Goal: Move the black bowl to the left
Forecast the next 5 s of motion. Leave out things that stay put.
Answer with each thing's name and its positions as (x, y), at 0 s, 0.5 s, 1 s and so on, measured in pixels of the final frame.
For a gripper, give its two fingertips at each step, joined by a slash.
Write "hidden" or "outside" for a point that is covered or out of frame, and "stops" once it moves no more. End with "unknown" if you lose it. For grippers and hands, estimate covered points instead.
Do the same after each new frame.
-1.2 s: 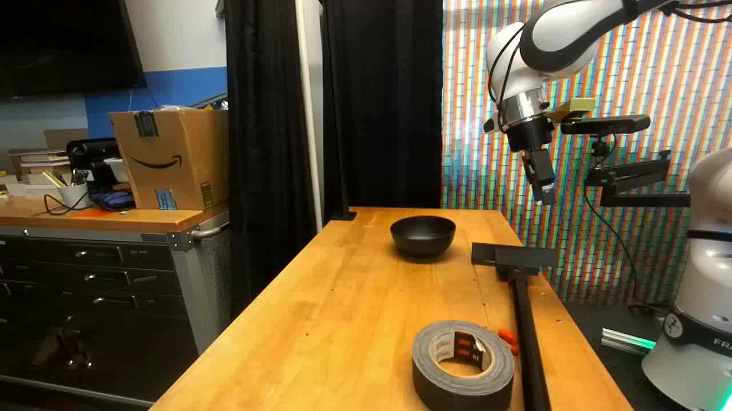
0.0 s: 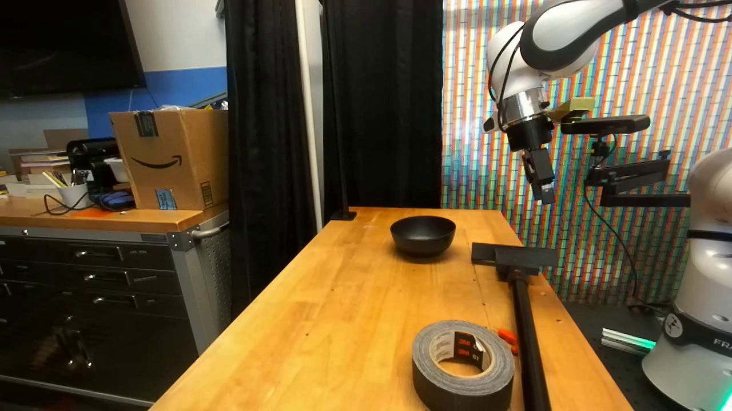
gripper: (540, 199)/(549, 204) (538, 200)/(548, 205) (510, 197)/(521, 201) (468, 185)/(480, 186) (445, 192)/(458, 193) (445, 211)/(458, 211) (448, 233)/(461, 232) (446, 242)/(459, 242) stops

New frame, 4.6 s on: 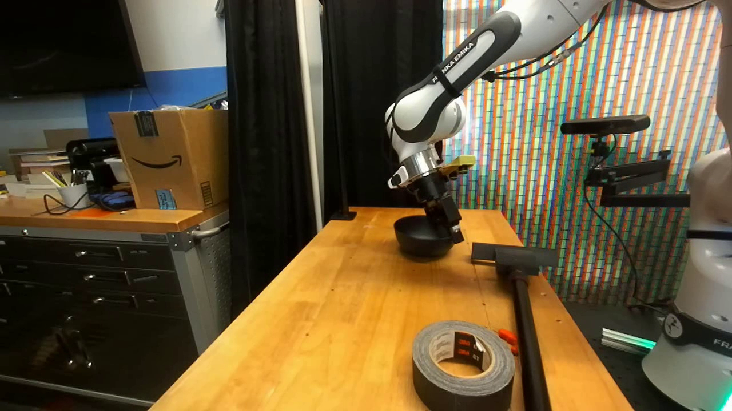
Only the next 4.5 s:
black bowl: (426, 236) (431, 237) (438, 240) (440, 242) (434, 249) (425, 262) (417, 283) (414, 296) stops
gripper: (447, 242)/(461, 243) (449, 244)/(461, 244) (454, 252)/(459, 252) (453, 251)/(454, 251) (448, 257)/(450, 257) (441, 274)/(444, 275) (442, 301)/(446, 302) (446, 313)/(452, 315) (443, 314)/(459, 319) unknown

